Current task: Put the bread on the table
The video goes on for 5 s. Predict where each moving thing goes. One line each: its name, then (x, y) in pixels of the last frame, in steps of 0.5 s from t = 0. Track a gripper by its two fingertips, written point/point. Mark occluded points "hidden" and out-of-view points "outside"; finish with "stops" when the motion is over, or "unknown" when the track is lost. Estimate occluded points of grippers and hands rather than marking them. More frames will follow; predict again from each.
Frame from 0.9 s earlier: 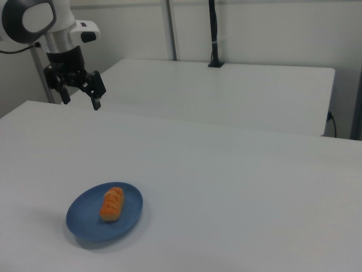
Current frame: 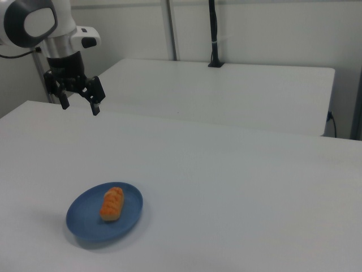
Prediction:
golden bread loaf: (112, 204) (112, 204) (112, 204) (112, 204) (112, 204) (110, 204) (106, 202) (66, 169) (31, 139) hidden hidden
gripper: (96, 114)/(69, 109) (99, 129)/(71, 124) (109, 160)/(79, 157) (118, 192)/(89, 188) (128, 202)/(101, 201) (125, 210)/(101, 209) (116, 211)/(106, 211) (99, 181)/(87, 181) (36, 146)/(24, 146) outside outside

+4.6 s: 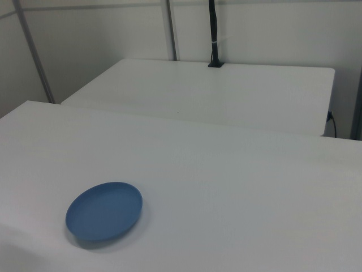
gripper: outside outside outside outside outside outside outside (25, 143)/(9, 136) (57, 122)/(39, 113) (87, 120)/(65, 111) (86, 118)/(61, 113)

